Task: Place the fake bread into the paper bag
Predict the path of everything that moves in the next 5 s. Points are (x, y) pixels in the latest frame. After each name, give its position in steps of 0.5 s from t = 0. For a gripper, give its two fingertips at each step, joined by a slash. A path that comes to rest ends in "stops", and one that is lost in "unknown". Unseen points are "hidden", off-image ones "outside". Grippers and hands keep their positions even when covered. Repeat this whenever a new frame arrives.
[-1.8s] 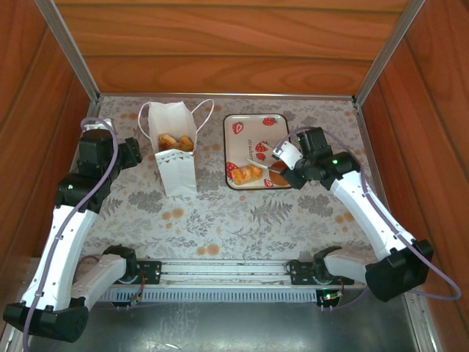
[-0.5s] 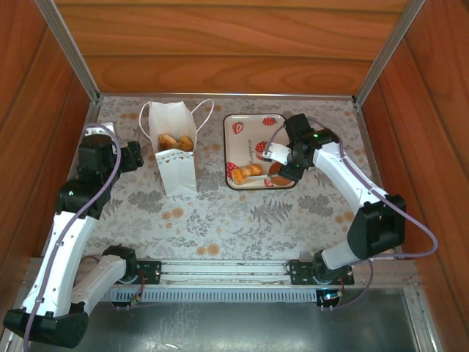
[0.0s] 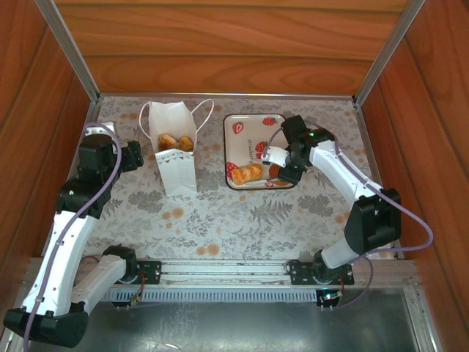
glazed twisted bread roll: (247, 173) (247, 173) (246, 172) (245, 170) (243, 163) (241, 143) (233, 112) (217, 84) (198, 96) (182, 108) (182, 114)
white-tipped metal tongs: (269, 173) (267, 172) (266, 171) (264, 170) (263, 165) (263, 151) (256, 128) (239, 109) (219, 120) (203, 129) (202, 132)
robot's left gripper: (113, 148)/(137, 143) (113, 148)/(137, 143) (112, 147)/(137, 143) (110, 147)/(135, 143) (109, 148)/(134, 142) (111, 138)/(133, 131) (117, 131)/(138, 124) (121, 132)/(142, 124) (125, 129)/(146, 123) (132, 132)/(155, 127) (140, 137)/(154, 133)
robot's right gripper: (282, 181)/(287, 166) (280, 180)/(284, 166) (276, 181)/(279, 167) (273, 180)/(275, 169) (275, 175)/(278, 163) (275, 165)/(280, 152) (273, 141)/(283, 128) (244, 124)/(255, 116) (212, 132)/(223, 127) (202, 140)/(213, 135) (200, 145)/(210, 139)

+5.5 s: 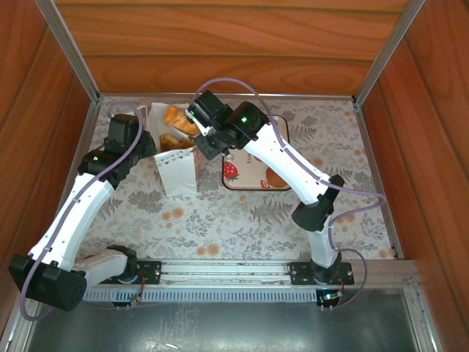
glazed twisted bread roll: (181, 120) (187, 128) (189, 133) stops
white-tipped metal tongs: (202, 135) (201, 135) (202, 131) (216, 125) (256, 131) (289, 147) (288, 163) (286, 172) (284, 174) stops
robot's left gripper: (140, 140)/(149, 138) (140, 140)/(149, 138) (141, 140)/(151, 138) (134, 139)/(151, 134) (121, 136)/(145, 130) (109, 140)/(134, 134) (111, 144)/(136, 139) stops
robot's right gripper: (204, 147)/(216, 138) (204, 148)/(219, 136) (201, 145)/(216, 133) (213, 138)/(230, 127) (256, 138)/(276, 130) (286, 158)/(306, 156) (285, 176)/(304, 174) (285, 186)/(303, 184) (282, 187)/(300, 186) (280, 189)/(298, 188) (282, 190)/(296, 188)

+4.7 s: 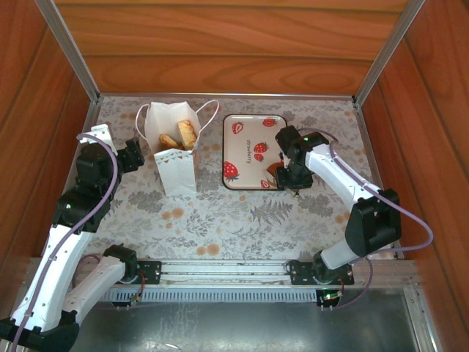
round brown bun: (278, 175) (278, 175) (278, 171) (276, 144) (257, 113) (227, 90) (187, 101) (168, 121) (167, 130) (164, 148) (165, 149)
white-tipped metal tongs: (283, 175) (284, 175) (285, 172) (287, 152) (273, 128) (248, 109) (214, 118) (193, 132) (190, 135) (190, 134) (199, 125)
robot's left gripper: (111, 145)/(136, 139) (111, 144)/(136, 139) (113, 145)/(139, 139) (114, 141)/(141, 135) (117, 143)/(144, 137) (125, 148)/(150, 143) (126, 148)/(145, 144) (134, 145)/(145, 143) (135, 145)/(146, 142) (135, 144)/(146, 142) (131, 143)/(145, 140)
robot's right gripper: (281, 189)/(297, 188) (282, 190)/(296, 188) (284, 185)/(297, 183) (286, 163)/(299, 162) (277, 137)/(291, 134) (248, 119)/(261, 113) (216, 128)/(229, 120) (193, 145)/(204, 136) (193, 147)/(205, 137) (192, 148)/(207, 134) (202, 135)/(218, 121)

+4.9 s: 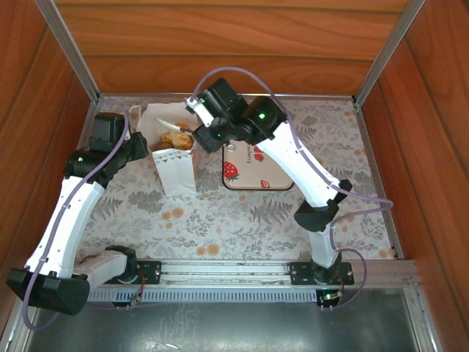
white-tipped metal tongs: (196, 127) (212, 121) (239, 120) (274, 126) (279, 138) (284, 150) (272, 154) (267, 157) (268, 165) stops
robot's left gripper: (132, 144)/(145, 140) (125, 142)/(147, 137) (110, 142)/(135, 135) (101, 148)/(127, 140) (99, 149)/(125, 141) (100, 150)/(126, 141) (100, 150)/(126, 141) (102, 150)/(128, 141) stops
robot's right gripper: (198, 139)/(214, 125) (214, 135)/(231, 122) (238, 135)/(257, 123) (278, 138)/(299, 130) (291, 151)/(310, 147) (280, 161)/(298, 157) (269, 162)/(285, 159) (264, 166)/(280, 163) (264, 173)/(281, 170) (262, 177)/(281, 174) (262, 177)/(282, 174)

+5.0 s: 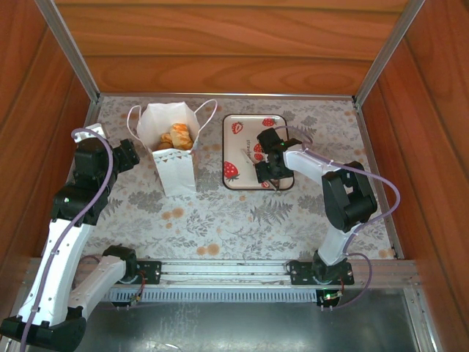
robot's left gripper: (105, 149)/(130, 141) (104, 149)/(130, 141) (103, 149)/(128, 140) (88, 162)/(113, 150) (83, 180)/(111, 163) (85, 179)/(112, 163) (86, 179)/(112, 162) (89, 179)/(113, 163) (99, 171)/(124, 159) (98, 173)/(122, 161) (113, 157)/(139, 152)
robot's right gripper: (262, 177)/(282, 174) (261, 176)/(285, 172) (267, 158)/(294, 155) (302, 145)/(331, 148) (312, 158)/(338, 164) (306, 154)/(331, 159) (301, 156)/(325, 158) stops

